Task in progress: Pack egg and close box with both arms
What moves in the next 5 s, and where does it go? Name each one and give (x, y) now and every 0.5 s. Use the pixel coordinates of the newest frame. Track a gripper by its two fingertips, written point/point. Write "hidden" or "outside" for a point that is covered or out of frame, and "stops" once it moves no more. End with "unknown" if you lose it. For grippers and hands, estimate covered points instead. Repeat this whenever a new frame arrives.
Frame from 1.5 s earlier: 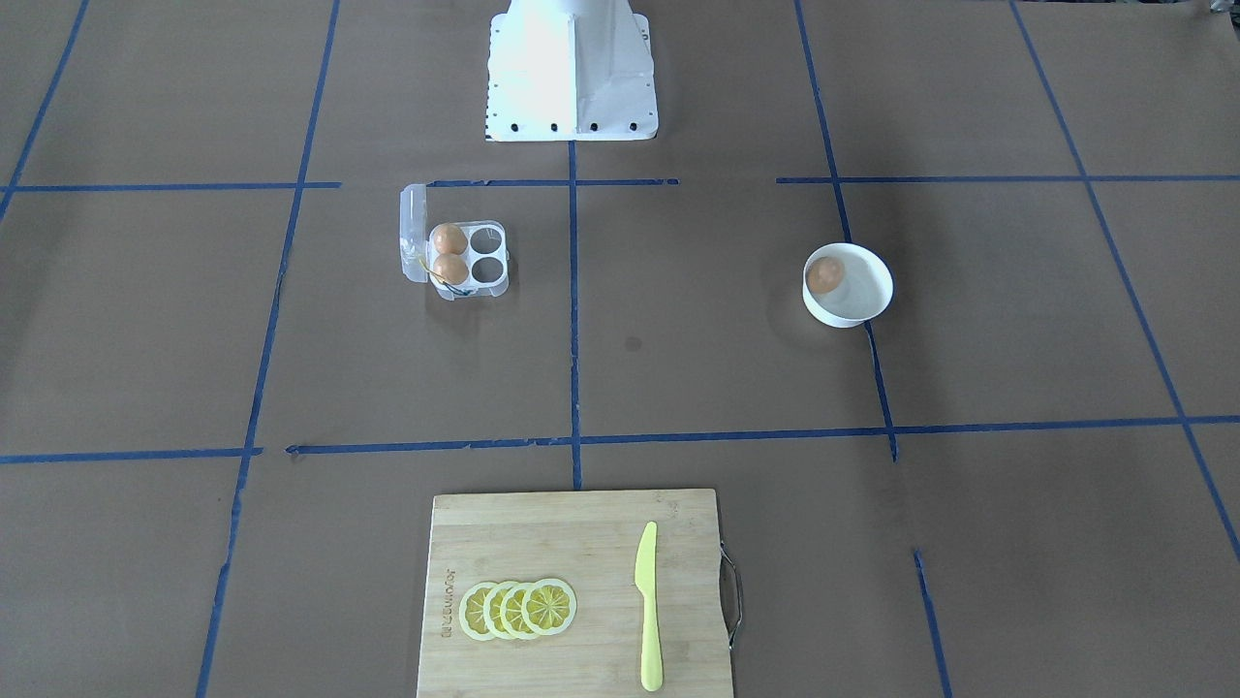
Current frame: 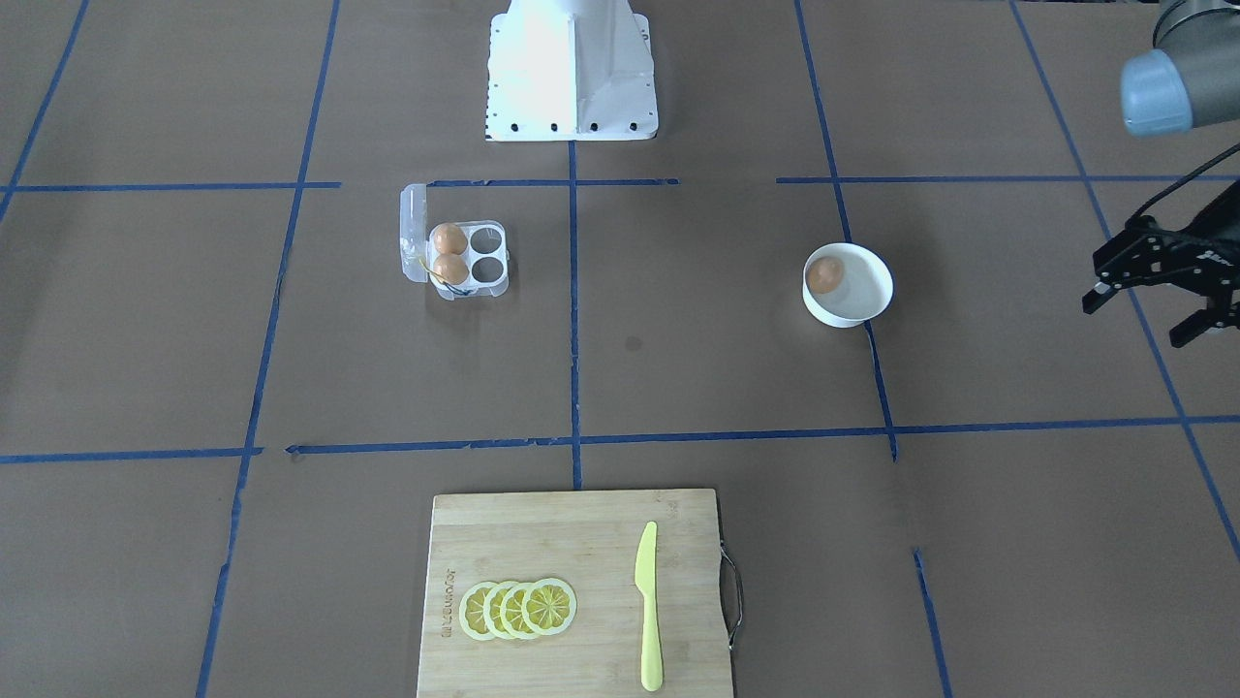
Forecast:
robot's left gripper: (1174, 340)/(1093, 308) (1017, 295)/(945, 285) (916, 278)/(854, 280) (879, 274)/(828, 278) (867, 277)/(819, 281) (864, 278)/(818, 283) (860, 276)/(815, 281) (859, 274)/(815, 280) stops

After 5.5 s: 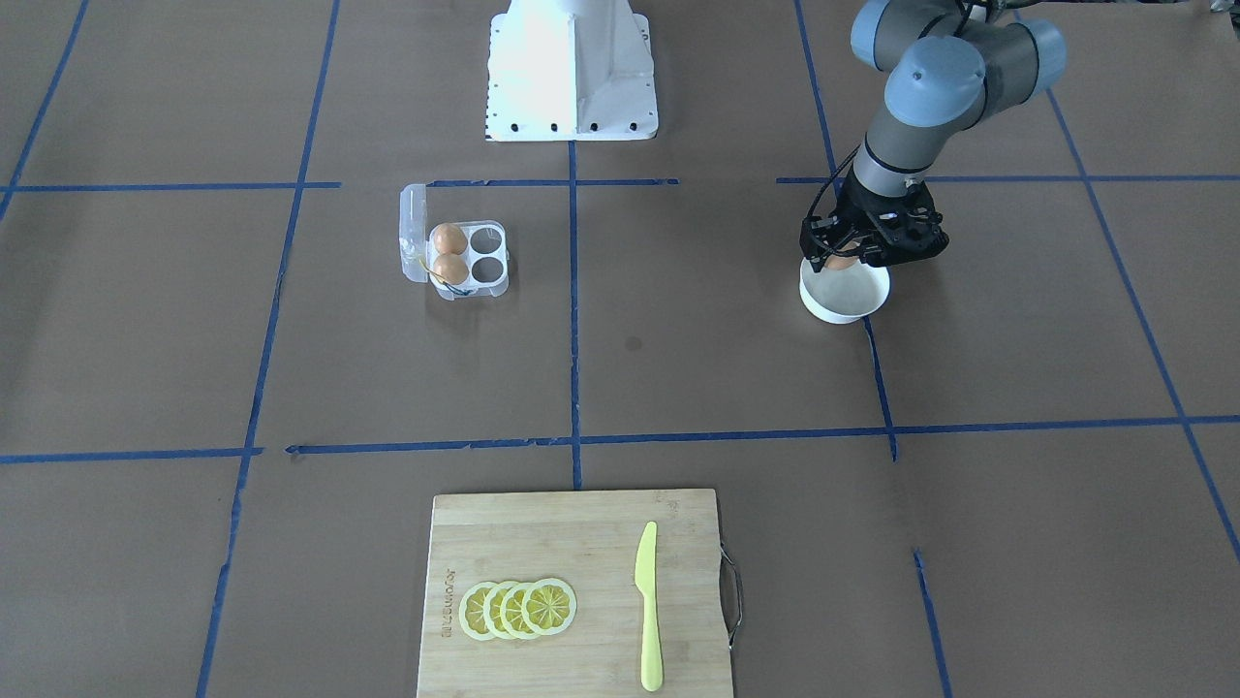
brown egg: (841, 258) (742, 250) (643, 242) (559, 237) (520, 238) (483, 239) (484, 254) (484, 266) stops
robot's left gripper: (859, 260)/(818, 267) (862, 265)/(820, 276) (702, 263)/(665, 269) (563, 240)/(527, 243) (512, 240)/(480, 239) (492, 245)/(459, 243) (493, 245)/(457, 242) (502, 245)/(453, 239) (534, 250)/(480, 244) (617, 256)/(553, 250) (745, 298)/(671, 287)
robot's right gripper: outside outside outside outside outside outside outside outside outside outside (100, 266)/(41, 276)

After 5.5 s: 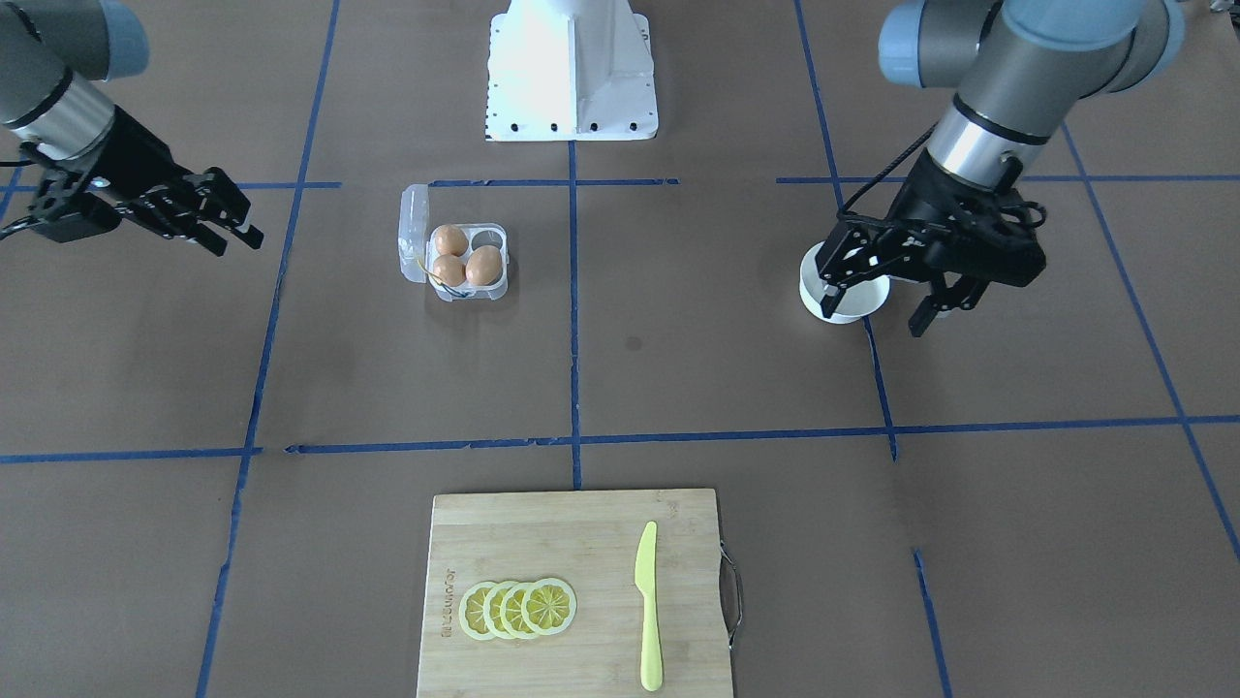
robot's left gripper: (908, 331)/(827, 313) (978, 331)/(893, 312) (992, 334)/(906, 314) (1005, 331)/(921, 315) (1107, 316)/(1023, 298) outside/(1180, 297) outside outside outside outside outside
robot's right gripper: (265, 242)/(228, 249) (347, 229)/(346, 229) (440, 221)/(440, 221) (546, 206)/(543, 207) (570, 202)/(525, 214) (484, 256)/(409, 264) (245, 302)/(148, 318) outside outside outside outside

